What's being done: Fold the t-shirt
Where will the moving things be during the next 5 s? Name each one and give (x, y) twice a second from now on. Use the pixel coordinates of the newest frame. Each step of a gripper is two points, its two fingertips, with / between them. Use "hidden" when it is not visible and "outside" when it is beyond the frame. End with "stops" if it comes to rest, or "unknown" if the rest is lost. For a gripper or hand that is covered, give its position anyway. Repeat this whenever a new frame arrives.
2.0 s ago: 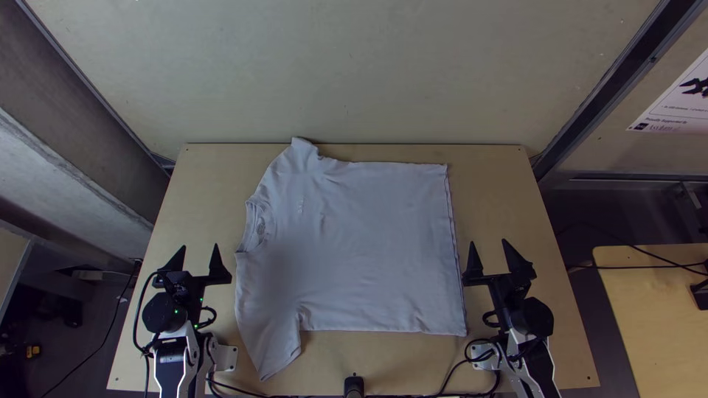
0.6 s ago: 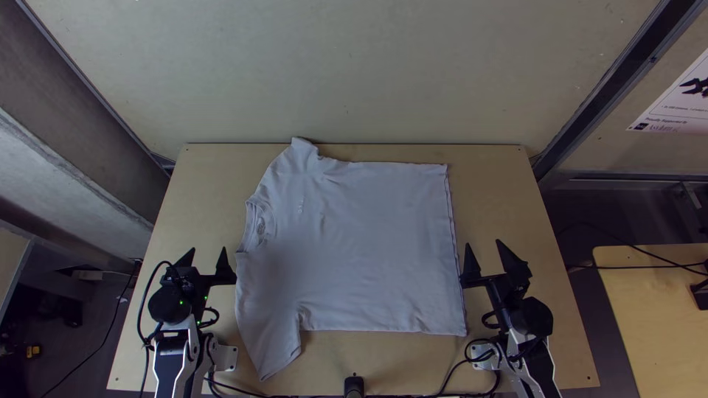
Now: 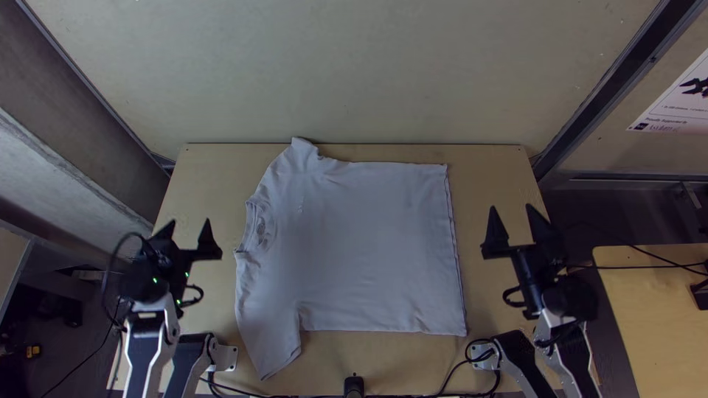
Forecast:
robot's left gripper: (177, 221)/(215, 220) (192, 151)/(229, 155) (230, 127)/(262, 129) (253, 132)/(280, 133) (266, 150)/(291, 152) (268, 152)/(293, 154) (269, 152)/(293, 155) (268, 154)/(293, 156) (268, 154)/(292, 156) (278, 148)/(278, 148) (266, 135)/(266, 135)
robot's right gripper: (488, 206)/(526, 203) (485, 144)/(524, 144) (460, 131)/(495, 134) (452, 139)/(482, 145) (446, 147)/(474, 154) (447, 150)/(474, 158) (443, 159)/(469, 167) (436, 159)/(461, 167) (432, 163)/(456, 170) (430, 160)/(454, 167) (433, 141)/(456, 149)

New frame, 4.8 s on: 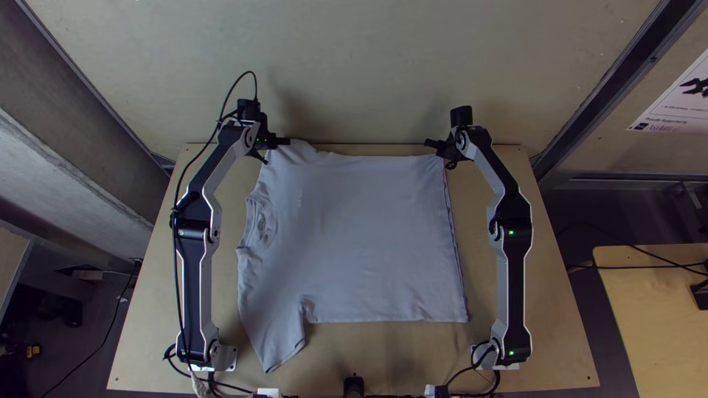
robot's left gripper: (269, 139)/(269, 139) (267, 137)/(267, 137) (260, 142)/(260, 142) (255, 163)/(255, 163) (252, 193)/(252, 193) (252, 215)/(252, 215) (240, 221)/(267, 221) (229, 219)/(256, 217) (224, 248)/(255, 250) (228, 303)/(259, 308) (227, 318)/(259, 323)
robot's right gripper: (431, 149)/(454, 156) (433, 140)/(457, 148) (437, 142)/(463, 149) (440, 161)/(467, 167) (440, 185)/(467, 190) (438, 195)/(465, 200) (438, 202)/(465, 206) (451, 203)/(481, 209) (463, 222)/(496, 226) (458, 251)/(491, 252) (457, 259)/(490, 260)

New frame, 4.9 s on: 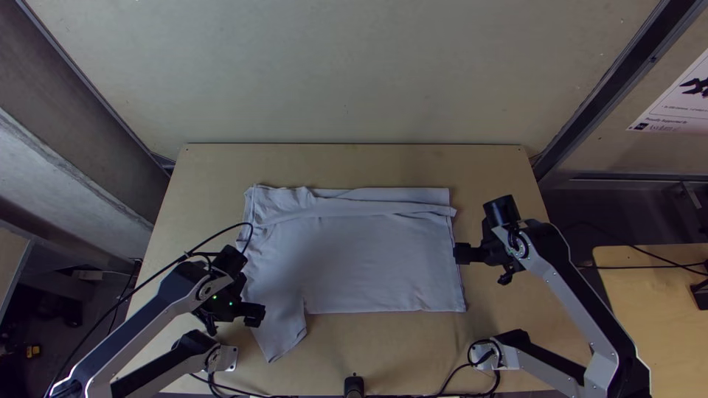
light grey t-shirt: (345, 255) (345, 255) (345, 255) (345, 255) (344, 255) (344, 245) (345, 234) (345, 226) (346, 222) (346, 218) (346, 216)
robot's left gripper: (228, 320)/(259, 324) (231, 321)/(262, 328) (236, 322)/(266, 331) (240, 318)/(270, 327) (241, 316)/(270, 324) (238, 296)/(268, 300) (220, 265)/(251, 267) (233, 237)/(238, 237) (236, 212)/(241, 212) (248, 199)/(248, 199) (234, 202)/(261, 200)
robot's right gripper: (457, 256)/(490, 257) (457, 278)/(489, 277) (458, 289)/(490, 288) (450, 305)/(481, 302) (443, 311)/(473, 308) (437, 291)/(466, 288) (444, 267)/(474, 266) (440, 239)/(470, 239) (436, 211)/(464, 211) (432, 204)/(459, 204) (441, 192)/(469, 194)

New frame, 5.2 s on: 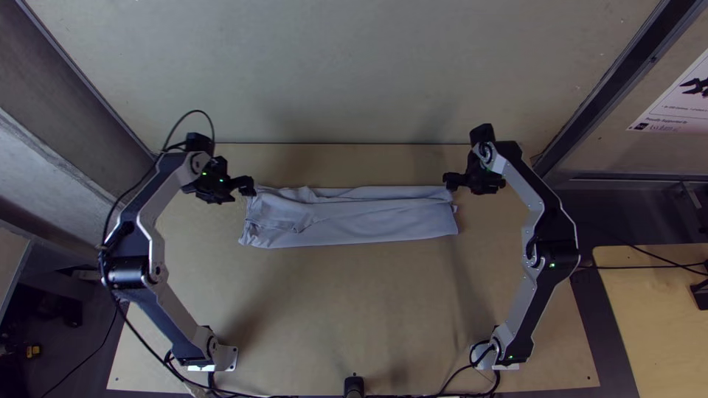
light grey t-shirt: (346, 216) (346, 216) (346, 216) (346, 216) (349, 216) (344, 216) (301, 217) (261, 215) (270, 215) (291, 215) (300, 214)
robot's left gripper: (230, 200)/(256, 194) (229, 213)/(247, 202) (232, 224)/(244, 211) (243, 221)/(256, 209) (278, 215)/(297, 210) (270, 215)/(294, 212) (208, 213)/(234, 210) (162, 198)/(194, 204) (193, 174)/(225, 188) (250, 180)/(277, 197) (306, 191)/(332, 203)
robot's right gripper: (449, 189)/(476, 192) (468, 169)/(499, 174) (472, 183)/(504, 188) (470, 192)/(503, 196) (468, 192)/(500, 197) (464, 201)/(495, 206) (462, 199)/(493, 205) (462, 199)/(493, 204) (468, 205)/(499, 211) (477, 208)/(508, 217) (478, 213)/(509, 221)

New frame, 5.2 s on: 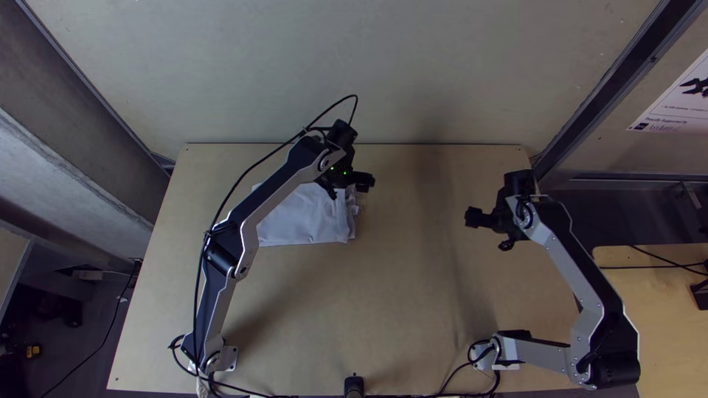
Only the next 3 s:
robot's left gripper: (341, 186)/(369, 190) (345, 190)/(373, 193) (271, 143)/(304, 145) (160, 132)/(203, 133) (144, 191)/(190, 193) (155, 233)/(198, 232) (184, 248)/(219, 246)
robot's right gripper: (469, 219)/(500, 225) (470, 220)/(501, 226) (499, 159)/(536, 163) (536, 124)/(587, 123) (543, 182)/(597, 180) (512, 234)/(558, 233) (481, 242)/(516, 241)

